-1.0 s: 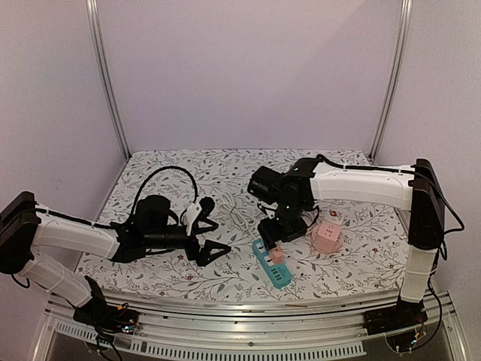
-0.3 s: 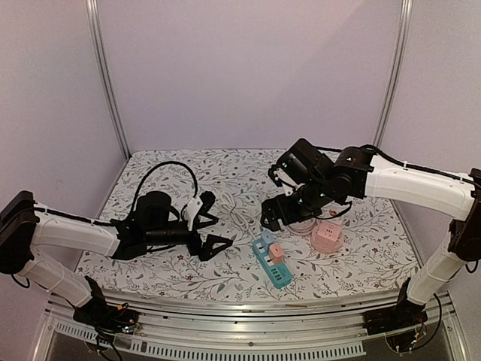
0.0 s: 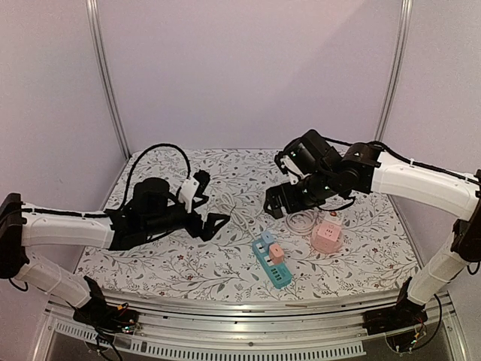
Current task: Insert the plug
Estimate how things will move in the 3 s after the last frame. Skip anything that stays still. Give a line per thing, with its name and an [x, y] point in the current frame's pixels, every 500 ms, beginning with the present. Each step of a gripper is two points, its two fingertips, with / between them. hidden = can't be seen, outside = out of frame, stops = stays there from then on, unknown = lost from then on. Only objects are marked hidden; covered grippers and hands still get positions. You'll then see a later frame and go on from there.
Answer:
robot's left gripper: [208, 199]/[229, 218] [150, 168]/[180, 179] [111, 185]/[142, 190] [106, 186]/[135, 188] [111, 191]/[139, 193] [118, 192]/[145, 194] [115, 186]/[142, 186]
robot's right gripper: [265, 209]/[296, 201] [281, 194]/[310, 185] [297, 185]/[329, 178] [326, 186]/[355, 175] [350, 192]/[378, 185] [357, 193]/[384, 189] [364, 184]/[389, 185]

